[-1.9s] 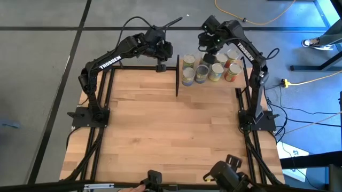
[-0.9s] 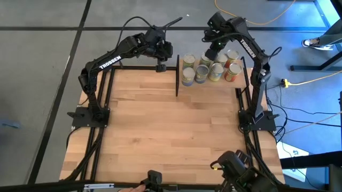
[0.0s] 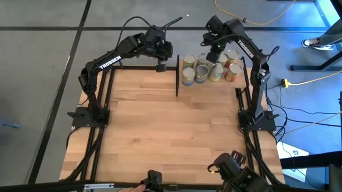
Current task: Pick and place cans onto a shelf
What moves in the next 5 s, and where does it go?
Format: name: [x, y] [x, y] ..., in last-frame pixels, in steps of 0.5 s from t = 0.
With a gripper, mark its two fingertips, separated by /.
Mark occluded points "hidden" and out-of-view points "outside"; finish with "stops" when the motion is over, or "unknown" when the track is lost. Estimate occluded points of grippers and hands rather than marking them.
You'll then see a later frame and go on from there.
robot's left gripper: [172, 56]/[172, 57] [172, 56]/[172, 57] [173, 58]/[173, 58] [175, 58]/[175, 59] [175, 58]/[175, 59] [175, 58]/[175, 59] [175, 58]/[175, 59] [179, 55]/[178, 56] stops
robot's right gripper: [214, 54]/[214, 54] [208, 52]/[208, 52] [214, 66]/[214, 66] [213, 67]/[213, 67] [214, 70]/[214, 70] [216, 71]/[216, 71] [217, 70]/[217, 70] [225, 59]/[225, 59] stops

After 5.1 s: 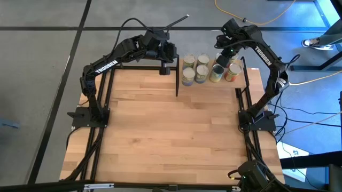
robot's left gripper: [177, 55]/[177, 56] [177, 55]/[177, 56] [177, 55]/[177, 56] [177, 55]/[177, 56] [177, 55]/[177, 56] [177, 54]/[177, 55] [163, 62]/[163, 62] [142, 80]/[142, 81] [121, 86]/[121, 86] [118, 92]/[118, 92] [120, 97]/[120, 97]
robot's right gripper: [223, 57]/[223, 57] [222, 58]/[222, 57] [222, 58]/[222, 58] [220, 58]/[220, 58] [218, 58]/[218, 58] [218, 57]/[218, 57] [220, 68]/[220, 68] [232, 81]/[232, 81] [255, 84]/[255, 84] [266, 95]/[266, 95] [263, 107]/[263, 107]

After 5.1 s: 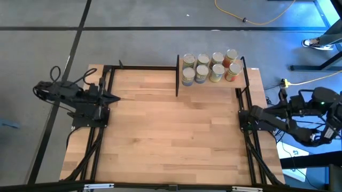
robot's left gripper: [121, 99]/[121, 99] [124, 102]/[124, 102] [128, 101]/[128, 101] [132, 101]/[132, 101] [133, 102]/[133, 102] [133, 102]/[133, 102] [133, 101]/[133, 101] [137, 106]/[137, 106] [136, 119]/[136, 119] [138, 114]/[138, 114] [138, 111]/[138, 111]
robot's right gripper: [263, 109]/[263, 109] [261, 115]/[261, 115] [246, 105]/[246, 105] [239, 99]/[239, 99] [239, 95]/[239, 95] [230, 87]/[230, 87] [220, 100]/[220, 100] [219, 117]/[219, 117] [226, 131]/[226, 130] [221, 125]/[220, 125] [211, 115]/[211, 115]

